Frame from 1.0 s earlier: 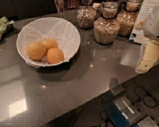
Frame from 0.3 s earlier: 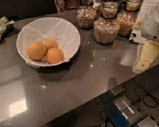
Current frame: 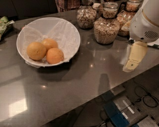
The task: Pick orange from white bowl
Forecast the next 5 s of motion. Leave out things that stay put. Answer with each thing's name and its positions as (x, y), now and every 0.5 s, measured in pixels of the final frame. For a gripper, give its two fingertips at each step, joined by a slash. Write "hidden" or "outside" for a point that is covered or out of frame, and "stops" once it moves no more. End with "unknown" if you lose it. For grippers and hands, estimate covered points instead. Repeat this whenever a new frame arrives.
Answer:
robot gripper: (126, 71)/(122, 29) (113, 68)/(108, 26) (107, 66)/(101, 25) (102, 65)/(96, 24) (95, 63)/(88, 24) (87, 61)/(79, 23) (79, 59)/(71, 22) (72, 58)/(63, 22) (65, 57)/(55, 21) (55, 58)/(43, 23) (46, 60)/(31, 25)

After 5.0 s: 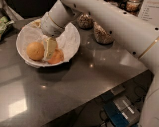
large orange: (37, 51) (37, 51) (37, 51) (36, 51) (36, 51) (36, 51) (36, 51) (36, 51) (36, 51) (35, 50) (38, 47)
robot gripper: (46, 60)/(31, 25) (45, 61)/(31, 28) (42, 59)/(31, 33) (40, 58)/(31, 38) (39, 60)/(31, 40) (38, 61)/(30, 43) (38, 61)/(30, 44) (38, 61)/(30, 44) (38, 61)/(30, 44) (37, 61)/(29, 43) (40, 58)/(32, 39)

